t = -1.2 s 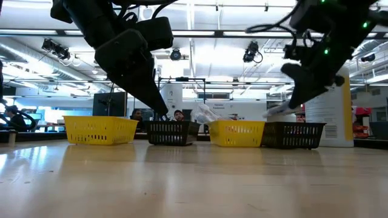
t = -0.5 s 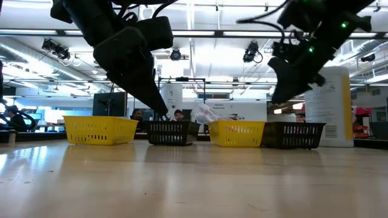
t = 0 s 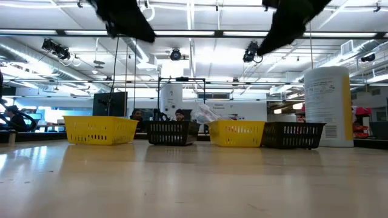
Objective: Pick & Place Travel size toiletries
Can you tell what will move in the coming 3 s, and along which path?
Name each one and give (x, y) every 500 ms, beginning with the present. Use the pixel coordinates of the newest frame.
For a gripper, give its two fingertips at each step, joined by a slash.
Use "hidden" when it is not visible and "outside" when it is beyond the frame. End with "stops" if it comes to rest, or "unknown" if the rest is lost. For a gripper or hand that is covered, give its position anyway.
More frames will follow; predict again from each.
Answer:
robot's left gripper: (155, 47)/(157, 42) (117, 18)/(115, 11) (102, 34)/(99, 28) (100, 40)/(96, 34) (99, 47)/(95, 42) stops
robot's right gripper: (258, 56)/(258, 58) (294, 12)/(289, 19) (321, 19)/(314, 25) (328, 34)/(320, 40) (326, 35)/(317, 41) (321, 40)/(312, 46) (321, 45)/(312, 52)

